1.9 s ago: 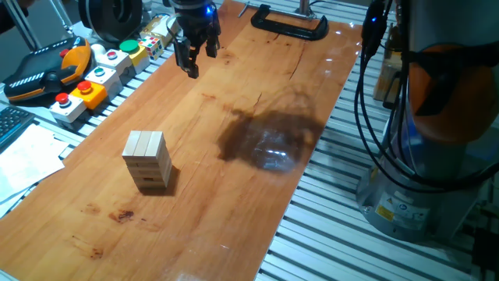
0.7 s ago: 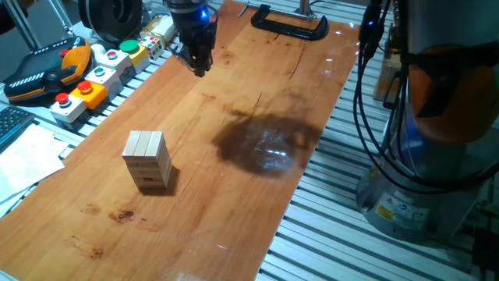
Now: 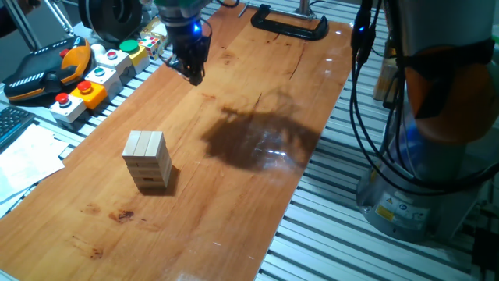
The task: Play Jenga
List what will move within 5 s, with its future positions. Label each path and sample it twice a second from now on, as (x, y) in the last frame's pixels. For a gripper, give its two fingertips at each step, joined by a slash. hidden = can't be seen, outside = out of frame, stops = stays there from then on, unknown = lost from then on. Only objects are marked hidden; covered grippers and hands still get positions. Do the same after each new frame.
gripper: (195, 83)/(195, 82) (192, 86)/(192, 86) (191, 88)/(191, 88) (187, 94)/(187, 94) (184, 103)/(184, 103) (182, 115)/(182, 115) (177, 119)/(178, 119) stops

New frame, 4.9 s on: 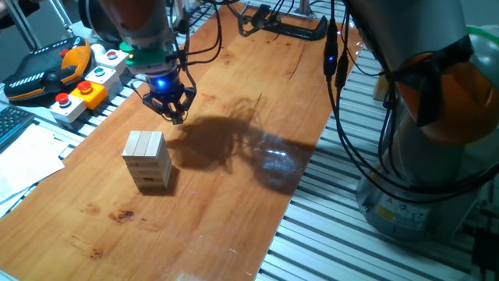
gripper: (176, 121)/(177, 121) (174, 123)/(174, 123) (169, 126)/(175, 126) (163, 130)/(173, 131) (155, 135)/(170, 136) (150, 137)/(169, 138) (148, 140)/(168, 141) (148, 143)/(168, 145) (148, 147)/(168, 148) stops

